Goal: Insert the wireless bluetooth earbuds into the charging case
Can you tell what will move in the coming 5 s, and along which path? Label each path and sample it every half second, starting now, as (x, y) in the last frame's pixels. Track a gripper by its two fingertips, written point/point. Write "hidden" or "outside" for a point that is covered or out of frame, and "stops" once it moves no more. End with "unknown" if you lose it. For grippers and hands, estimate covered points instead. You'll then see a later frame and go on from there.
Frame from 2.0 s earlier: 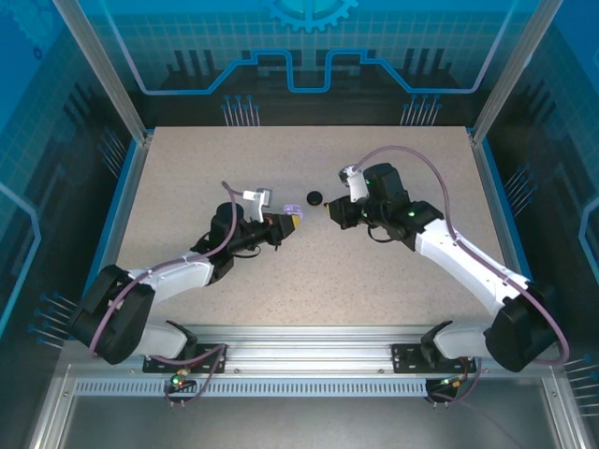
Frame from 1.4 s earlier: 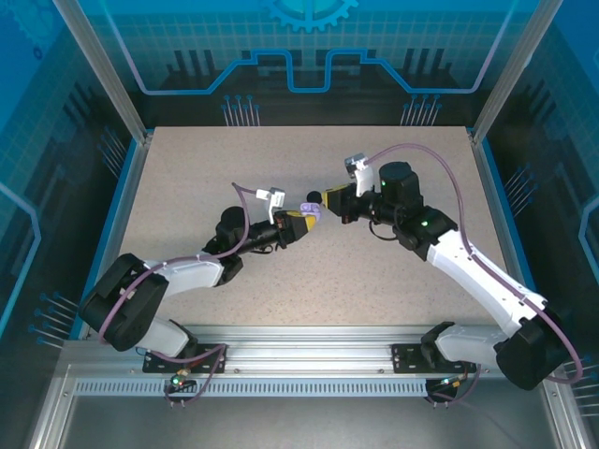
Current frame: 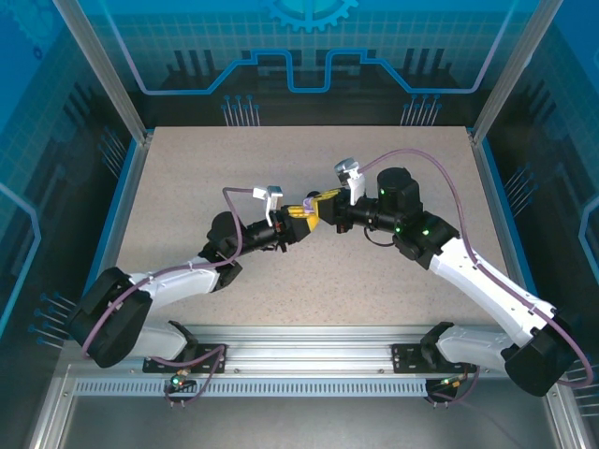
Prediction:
purple charging case: (310, 208) (310, 208) (311, 208) (311, 208) (312, 209) (312, 209) (314, 214) (317, 220) (319, 228) (319, 237) (320, 247)
robot's left gripper: (315, 212)/(317, 216) (314, 212)/(316, 216) (315, 214)/(317, 218) (315, 214)/(317, 217) (316, 215)/(318, 218) (315, 215)/(317, 219) (315, 216)/(318, 220) (316, 220)/(319, 225) (320, 238)/(323, 241) (323, 249)/(327, 249) (320, 253)/(324, 253)
robot's right gripper: (314, 202)/(316, 200) (314, 203)/(316, 201) (317, 203)/(319, 201) (316, 204)/(318, 202) (316, 209)/(319, 206) (317, 210)/(320, 208) (318, 212)/(323, 208) (327, 212)/(341, 204) (331, 222)/(345, 217) (332, 238)/(346, 235) (348, 242)/(363, 240)

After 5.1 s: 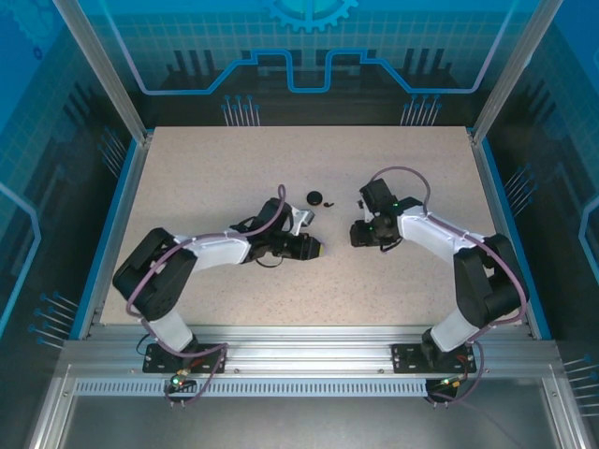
purple charging case: (320, 249) (304, 227) (299, 229) (295, 232) (295, 232) (295, 232) (295, 232) (295, 232) (295, 232) (296, 229) (304, 223)
robot's left gripper: (317, 251)/(321, 252) (303, 233)/(307, 234) (298, 235)/(302, 236) (295, 238)/(299, 239) (295, 237)/(299, 238) (294, 237)/(299, 238) (294, 237)/(299, 238) (294, 237)/(299, 238) (294, 237)/(299, 238) (296, 235)/(300, 236) (301, 229)/(305, 231)
robot's right gripper: (357, 240)/(372, 239) (376, 248)/(390, 249) (373, 254)/(387, 256) (355, 244)/(369, 247) (371, 241)/(384, 239) (374, 246)/(385, 243) (375, 250)/(386, 247) (376, 250)/(383, 248) (378, 242)/(383, 241) (372, 228)/(376, 228) (359, 204)/(363, 204)

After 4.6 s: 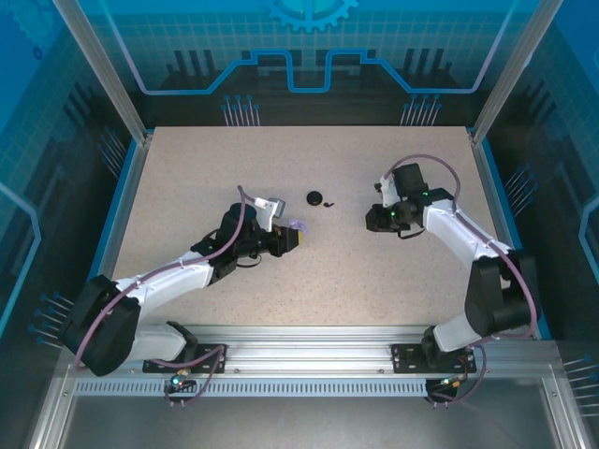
purple charging case: (297, 228) (306, 222) (317, 216) (321, 212) (320, 210) (319, 210) (319, 211) (318, 212) (319, 212) (320, 213) (324, 216)
purple earbud: hidden hidden (328, 206) (323, 206) (318, 207) (317, 207) (317, 208) (316, 210) (317, 210) (317, 210) hidden
robot's left gripper: (296, 233)/(300, 234) (304, 228)/(307, 230) (317, 218)/(320, 221) (323, 217)/(325, 221) (323, 216)/(326, 220) (323, 215)/(325, 220) (323, 216)/(325, 220) (323, 217)/(325, 222) (323, 218)/(325, 222) (323, 218)/(325, 222) (323, 222)/(325, 228)
robot's right gripper: (369, 224)/(373, 225) (357, 202)/(361, 202) (339, 203)/(342, 202) (325, 202)/(328, 201) (322, 203)/(325, 201) (320, 204)/(323, 202) (318, 206)/(321, 204) (316, 210)/(320, 207) (314, 212)/(323, 206) (326, 203)/(340, 195) (349, 203)/(362, 199)

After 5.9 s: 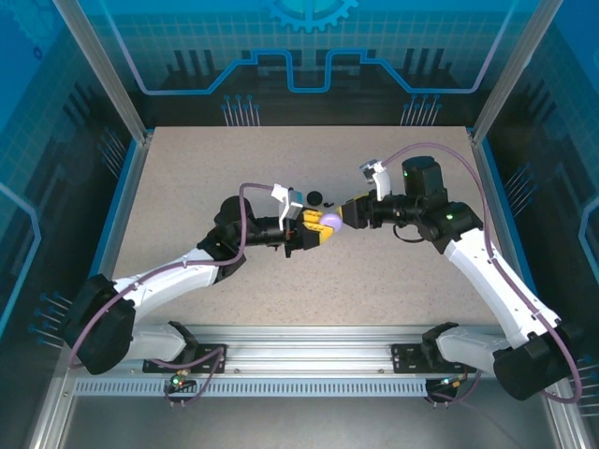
purple charging case: (330, 223) (301, 198) (283, 199) (276, 206) stops
robot's left gripper: (331, 223)/(332, 229) (302, 199)/(305, 200) (277, 202)/(280, 201) (277, 210)/(281, 208) (270, 215)/(279, 211) (260, 211)/(278, 205) (281, 191)/(295, 185) (291, 198)/(302, 192) (301, 198)/(310, 192) (303, 202)/(311, 197) (305, 201)/(312, 197)
robot's right gripper: (338, 211)/(347, 205) (351, 208)/(364, 204) (355, 213)/(369, 209) (355, 220)/(369, 215) (355, 221)/(370, 217) (350, 226)/(365, 222) (327, 204)/(337, 203) (318, 195)/(325, 196) stops

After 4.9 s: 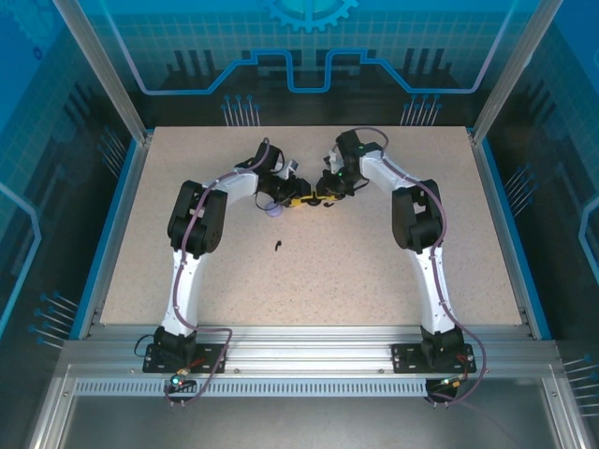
black charging case: (314, 198) (314, 198) (314, 198) (315, 197) (315, 182) (320, 176) (325, 179) (328, 182) stops
robot's left gripper: (305, 201)/(312, 197) (306, 202)/(313, 198) (308, 201)/(313, 197) (311, 199)/(314, 197) (309, 183)/(312, 182) (314, 177)/(316, 177) (319, 179)/(321, 180) (323, 183)/(324, 184) stops
robot's right gripper: (318, 197)/(322, 198) (318, 197)/(322, 198) (318, 197)/(322, 199) (319, 196)/(325, 198) (344, 176)/(351, 179) (342, 180)/(347, 178) (332, 191)/(335, 187) (331, 190)/(333, 187) (332, 188)/(334, 185) (334, 186)/(335, 184) (335, 184)/(336, 182)

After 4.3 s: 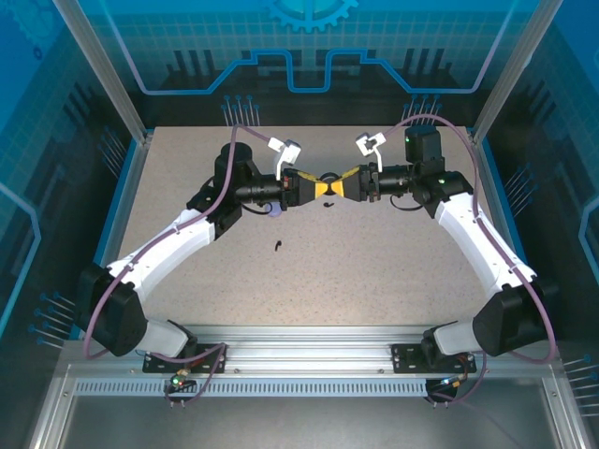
black charging case: (329, 184) (328, 183) (328, 180) (326, 184) (324, 190) (323, 198) (326, 206) (327, 206) (327, 209) (323, 217) (315, 223)
robot's left gripper: (323, 185)/(325, 187) (322, 184)/(326, 188) (328, 181)/(330, 185) (330, 181)/(331, 184) (322, 191)/(324, 195) (323, 197)/(324, 203) (326, 205)/(327, 212) (326, 207)/(327, 213) (327, 210)/(328, 216) (322, 222)/(323, 227) (314, 228)/(316, 232)
robot's right gripper: (333, 187)/(335, 183) (334, 185)/(335, 183) (335, 182)/(335, 180) (336, 182)/(337, 179) (343, 193)/(350, 178) (334, 210)/(339, 192) (330, 208)/(336, 192) (332, 203)/(340, 187) (334, 197)/(344, 182) (352, 184)/(368, 173) (345, 201)/(359, 197)

